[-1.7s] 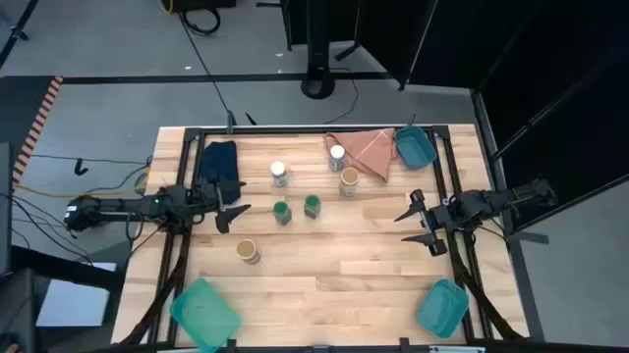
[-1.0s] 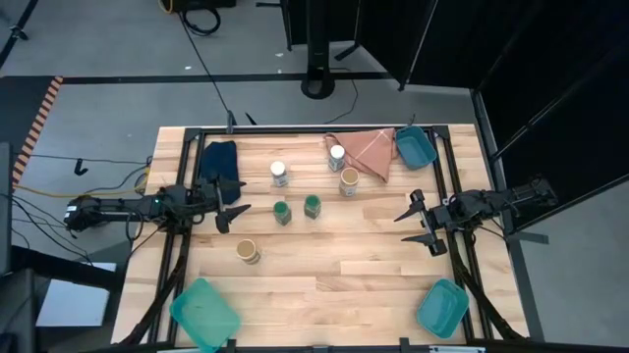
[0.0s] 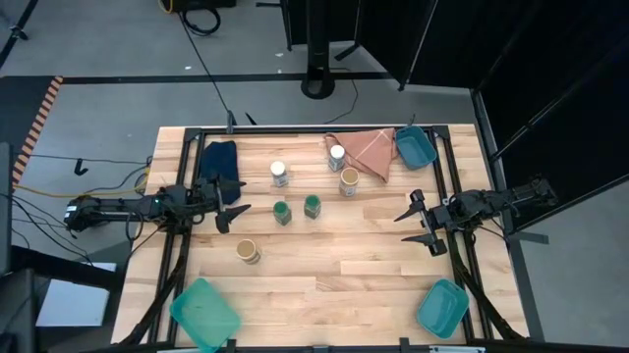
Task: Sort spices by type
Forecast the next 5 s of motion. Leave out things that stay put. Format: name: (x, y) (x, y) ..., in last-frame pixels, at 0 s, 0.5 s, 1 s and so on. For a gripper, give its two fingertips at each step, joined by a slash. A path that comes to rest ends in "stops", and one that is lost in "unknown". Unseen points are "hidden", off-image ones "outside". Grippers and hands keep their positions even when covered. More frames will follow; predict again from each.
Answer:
robot's left gripper: (247, 185)/(251, 206) (245, 180)/(247, 200) (238, 173)/(237, 191) (239, 174)/(237, 191) (232, 168)/(227, 185) (231, 167)/(226, 184) stops
robot's right gripper: (402, 240)/(395, 221) (402, 240)/(395, 221) (402, 240)/(395, 221) (400, 238)/(394, 219) (398, 232)/(393, 213) (396, 227)/(393, 208) stops

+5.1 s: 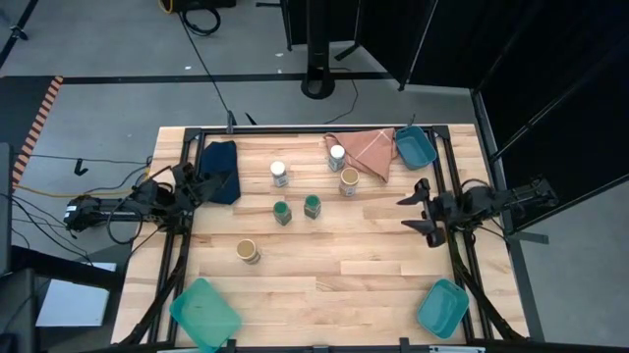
robot's left gripper: (234, 171)/(222, 180) (215, 162)/(197, 174) (174, 141)/(154, 162) (223, 151)/(215, 170) (252, 185)/(255, 205) (250, 212)/(253, 235) (244, 232)/(246, 257) (245, 237)/(247, 262) stops
robot's right gripper: (402, 222)/(397, 203) (439, 199)/(426, 183) (502, 166)/(487, 149) (523, 157)/(506, 135) (496, 163)/(482, 139) (487, 167)/(473, 144) (481, 171)/(467, 148) (479, 172)/(465, 150) stops

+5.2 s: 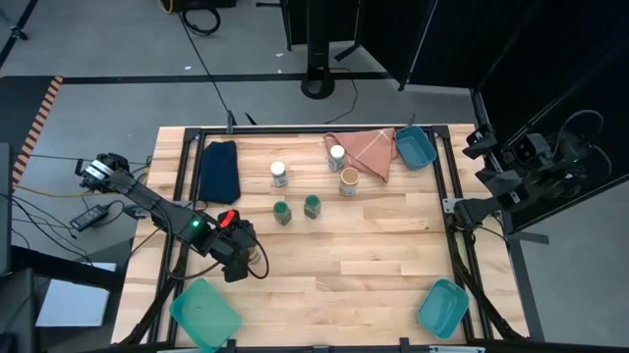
spice jar with tan lid: (248, 252) (248, 252) (248, 252) (248, 252) (248, 254) (243, 257) (218, 270) (199, 289) (188, 291) stops
robot's left gripper: (248, 237)/(251, 260) (248, 237)/(251, 260) (252, 242)/(254, 265) (253, 248)/(255, 266) (254, 248)/(256, 266) (248, 242)/(251, 262) (222, 259)/(229, 277) (192, 277)/(203, 292) (182, 283)/(194, 297) stops

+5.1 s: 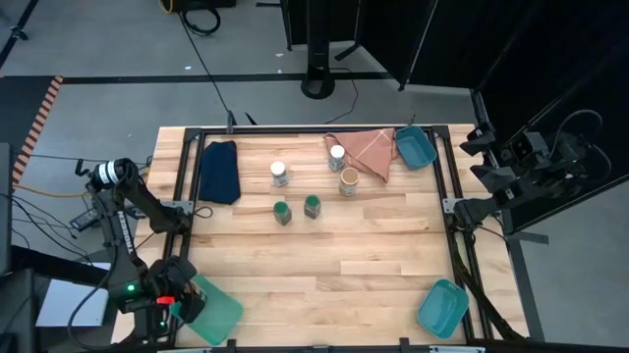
robot's left gripper: (187, 285)/(199, 298) (187, 283)/(199, 296) (187, 280)/(199, 292) (186, 281)/(199, 293) (186, 282)/(201, 296) (189, 283)/(204, 297) (189, 282)/(204, 297) (188, 276)/(204, 291) (205, 255)/(220, 269) (219, 239)/(234, 254) (224, 233)/(239, 248)
robot's right gripper: (470, 168)/(459, 146) (470, 169)/(459, 146) (470, 169)/(459, 146) (470, 169)/(459, 146) (470, 169)/(459, 146) (469, 169)/(460, 146) (461, 153)/(457, 131) (430, 142)/(437, 126) (390, 149)/(403, 134) (344, 173)/(354, 157) (319, 188)/(329, 172)

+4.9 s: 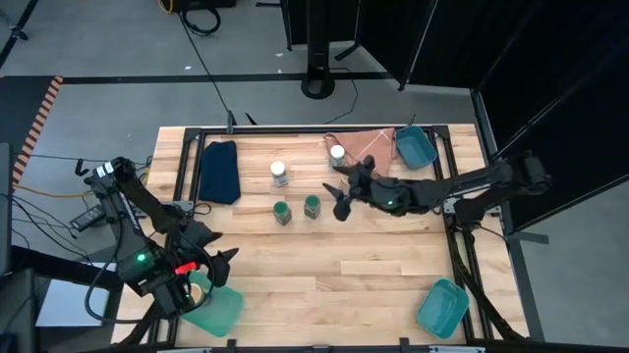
spice jar with green lid: (313, 206) (313, 206) (313, 206) (313, 206) (313, 206) (312, 205) (312, 205) (312, 204) (310, 198) (313, 185) (327, 163)
robot's right gripper: (322, 184)/(332, 168) (308, 198)/(317, 182) (304, 204)/(312, 189) (304, 205)/(312, 190) (303, 206)/(311, 192) (305, 207)/(312, 194) (306, 206)/(312, 195) (305, 203)/(312, 194) (303, 203)/(309, 194) (306, 181)/(313, 173) (323, 158)/(331, 149)

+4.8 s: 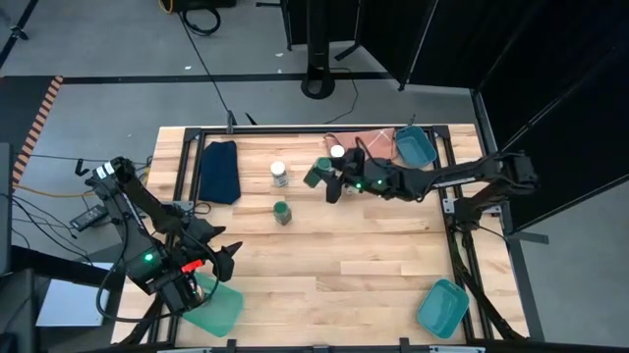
spice jar with green lid: (317, 172) (342, 149) hidden hidden hidden hidden hidden hidden hidden hidden hidden
robot's right gripper: (314, 167)/(321, 158) (338, 144)/(347, 137) (367, 128)/(380, 125) (395, 123)/(409, 124) (409, 117)/(422, 121) (403, 124)/(415, 127) (403, 125)/(415, 128) (408, 125)/(419, 129) (406, 127)/(420, 131) (402, 126)/(416, 129) (394, 124)/(409, 125)

